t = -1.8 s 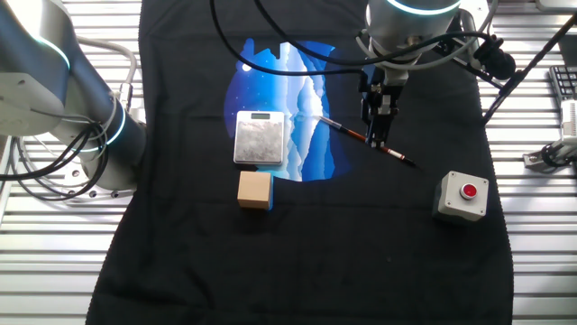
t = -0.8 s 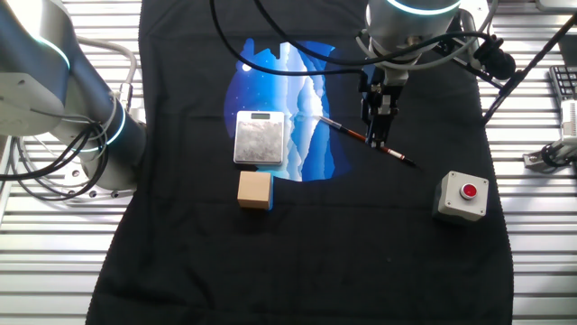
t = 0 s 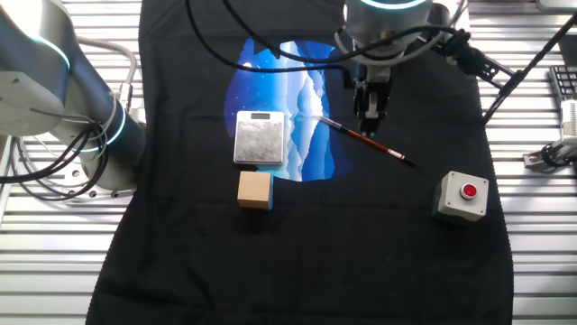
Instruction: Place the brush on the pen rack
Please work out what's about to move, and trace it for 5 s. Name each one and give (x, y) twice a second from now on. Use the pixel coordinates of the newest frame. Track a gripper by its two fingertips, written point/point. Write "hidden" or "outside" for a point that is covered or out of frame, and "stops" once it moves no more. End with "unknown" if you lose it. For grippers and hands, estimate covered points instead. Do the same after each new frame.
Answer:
gripper: (367, 102)/(366, 132) (369, 114)/(369, 123) (369, 118)/(369, 118) (367, 118)/(367, 118) (370, 125)/(370, 125) (371, 128)/(371, 128) (374, 134)/(374, 134) (380, 137)/(380, 137) (387, 139)/(387, 139) (388, 142)/(388, 142) (389, 144)/(389, 144)

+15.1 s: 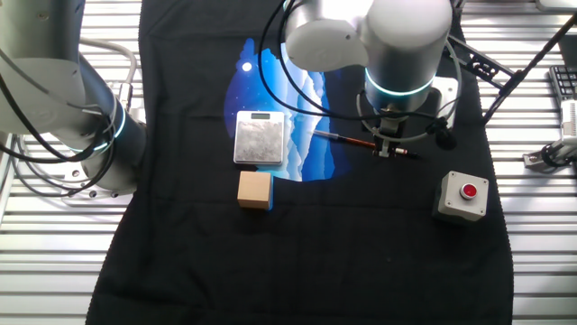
brown-handled paintbrush: (364, 144) (364, 142) (364, 141) (366, 134) (370, 126) (375, 112) (381, 97) (388, 88) (384, 89) (380, 91) (378, 93)
gripper: (387, 149)/(387, 151) (387, 147)/(386, 150) (387, 146)/(387, 148) (386, 139)/(386, 141) (392, 129)/(392, 131) (398, 115)/(398, 118) (407, 99)/(408, 101) (416, 87)/(416, 89) (411, 84)/(412, 87) (404, 84)/(405, 86) (397, 87)/(398, 89)

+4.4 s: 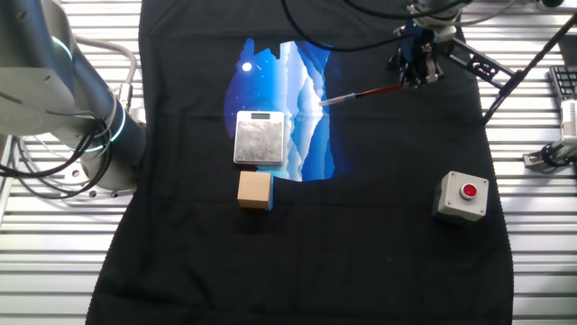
brown-handled paintbrush: (380, 90) (379, 93) (377, 95) (375, 97) (375, 97) (375, 97) (377, 97) (379, 97) (380, 101) stops
gripper: (405, 84)/(406, 86) (398, 87)/(399, 89) (395, 89)/(397, 91) (396, 89)/(397, 91) (392, 91)/(393, 93) (394, 88)/(396, 90) stops

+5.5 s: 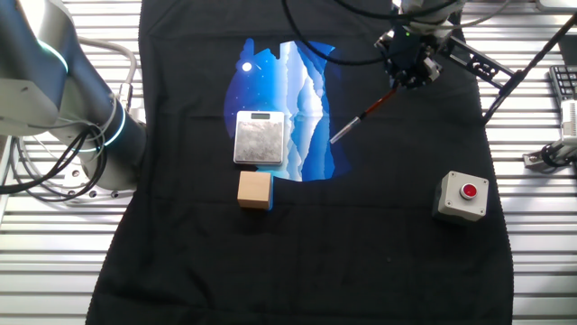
brown-handled paintbrush: (379, 103) (388, 97) (393, 86) (393, 78) (392, 70) (397, 55) (398, 41) (398, 40) (397, 40) (397, 38) (399, 36)
gripper: (396, 87)/(398, 89) (406, 79)/(408, 80) (410, 66)/(412, 67) (412, 57)/(415, 59) (411, 50)/(413, 52) (420, 33)/(422, 35) (420, 22)/(422, 24) stops

